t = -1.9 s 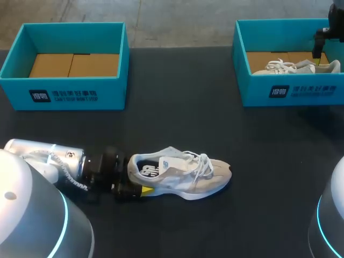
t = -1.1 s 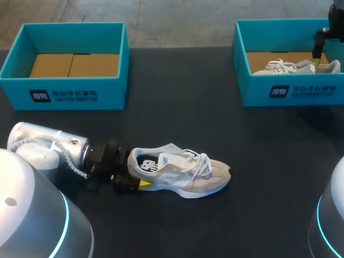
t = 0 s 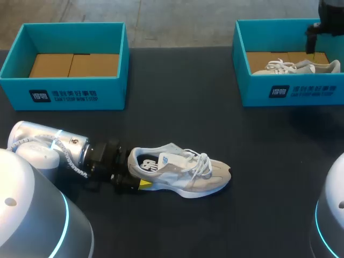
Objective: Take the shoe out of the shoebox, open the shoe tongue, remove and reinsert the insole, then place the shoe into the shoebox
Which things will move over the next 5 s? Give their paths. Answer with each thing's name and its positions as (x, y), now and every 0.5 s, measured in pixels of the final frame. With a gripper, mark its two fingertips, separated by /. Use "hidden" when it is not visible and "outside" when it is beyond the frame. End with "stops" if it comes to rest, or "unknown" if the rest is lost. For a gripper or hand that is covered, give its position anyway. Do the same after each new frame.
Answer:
robot's right gripper: (313, 59)/(343, 55) (293, 57)/(324, 54) (272, 62)/(304, 62) (254, 70)/(285, 74) (254, 71)/(285, 75) (251, 72)/(282, 76) (221, 83)/(252, 88) (196, 101)/(226, 106) (179, 115)/(210, 119) (178, 117)/(209, 120) (159, 130)/(191, 129)

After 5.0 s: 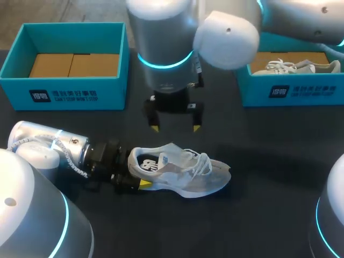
robot's right gripper: (159, 130)/(191, 129) (146, 150)/(177, 145) (141, 159)/(171, 150) (146, 161)/(175, 150) (150, 160)/(178, 149) (157, 160)/(184, 149) (162, 162)/(188, 151) (167, 161)/(194, 150) (173, 155)/(201, 147) (170, 160)/(199, 153) (170, 161)/(197, 154)

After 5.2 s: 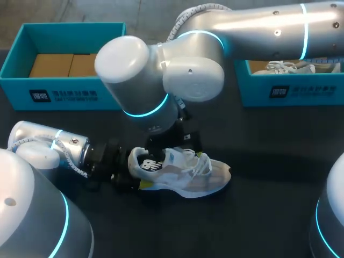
robot's right gripper: (169, 162)/(196, 156) (175, 163)/(190, 160) (177, 160)/(185, 159) (185, 157)/(186, 157) (207, 158)/(208, 158) (220, 161)/(221, 161) (221, 160)/(226, 164) (212, 142)/(234, 162) (204, 126)/(226, 146) (193, 122)/(198, 124) (182, 115)/(182, 115)

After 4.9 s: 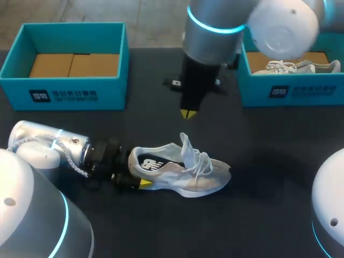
robot's right gripper: (186, 116)/(186, 116) (174, 119)/(174, 119) (170, 121)/(170, 121) (167, 119)/(167, 119) (152, 135)/(152, 135) (154, 136)/(154, 136) (153, 143)/(153, 143) (155, 152)/(155, 152) (160, 153)/(160, 153) (160, 160)/(160, 160) (165, 165)/(165, 165)

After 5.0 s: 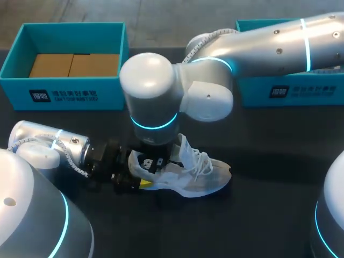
robot's right gripper: (165, 165)/(165, 165) (173, 167)/(173, 167) (176, 168)/(178, 163) (176, 168)/(179, 161) (175, 171)/(177, 165) (175, 177)/(177, 172) (174, 176)/(174, 175) (174, 177)/(174, 176) (177, 176)/(178, 174) (178, 171)/(179, 170) (171, 169)/(173, 161)

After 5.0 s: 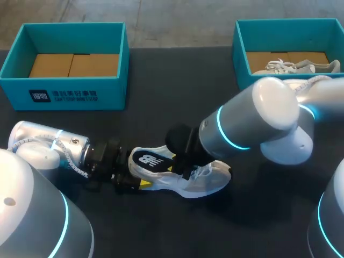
robot's right gripper: (171, 169)/(173, 161) (168, 169)/(170, 159) (169, 163)/(172, 151) (164, 158)/(165, 146) (155, 156)/(156, 145) (155, 152)/(156, 147) (156, 145)/(156, 145) (163, 134)/(163, 134) (168, 123)/(168, 123) (168, 126)/(169, 118) (162, 140)/(162, 116)

